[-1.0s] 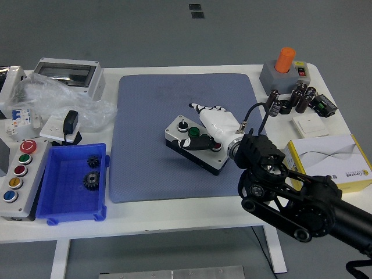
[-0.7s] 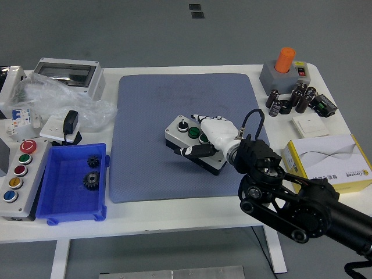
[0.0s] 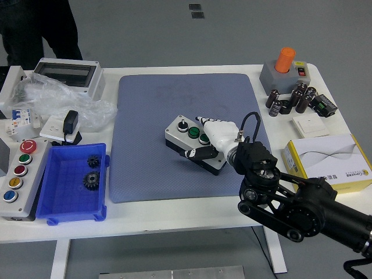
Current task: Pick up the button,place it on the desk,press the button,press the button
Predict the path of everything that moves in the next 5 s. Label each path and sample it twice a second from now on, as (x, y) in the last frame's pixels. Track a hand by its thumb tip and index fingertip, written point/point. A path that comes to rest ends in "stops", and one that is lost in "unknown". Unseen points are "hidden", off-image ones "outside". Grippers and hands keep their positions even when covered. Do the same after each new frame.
grey push-button control box: (197, 145) (195, 147) (194, 148) (196, 140) (189, 134) (178, 138) (181, 145) (185, 145) stops
white five-fingered robot hand: (180, 154)/(196, 119) (185, 163)/(195, 123) (188, 162)/(194, 125) (191, 153)/(195, 117) (187, 149)/(187, 112) (180, 154)/(169, 117) (184, 159)/(171, 124) (187, 159)/(175, 125) (189, 158)/(177, 124) (189, 156)/(174, 120) (193, 150)/(181, 106)
human hand on the left: outside (96, 24)/(98, 32) (107, 62)/(101, 66) (92, 44)/(87, 51) (112, 40)/(111, 46) (115, 55)/(114, 60) (112, 57)/(111, 63) (112, 57)/(111, 63) (112, 57)/(111, 63) (113, 58)/(111, 63) (104, 46)/(103, 52)
human hand on the right: outside outside outside (192, 49)/(192, 55) (218, 52)/(220, 56) (213, 51)/(213, 55) (210, 50)/(210, 55) (211, 50)/(211, 55) (211, 50)/(211, 55) (210, 51)/(210, 56) (205, 52)/(208, 57)

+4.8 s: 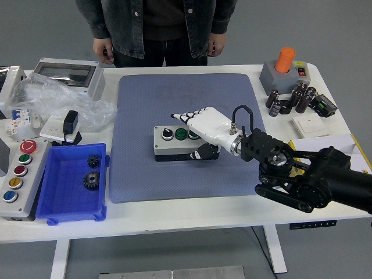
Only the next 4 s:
white five-fingered robot hand: (189, 156)/(171, 116) (197, 141)/(195, 91) (212, 146)/(203, 101) (220, 144)/(205, 118) (223, 150)/(208, 129) (224, 155)/(208, 134) (218, 117)/(206, 91) (242, 83)/(250, 54) (312, 52)/(322, 35)
human hand on the left: (112, 58)/(111, 63) (92, 29)/(91, 35) (26, 52)/(20, 58) outside outside outside outside outside outside
human hand on the right: (209, 52)/(209, 56) (199, 53)/(205, 57) outside outside outside outside outside outside outside

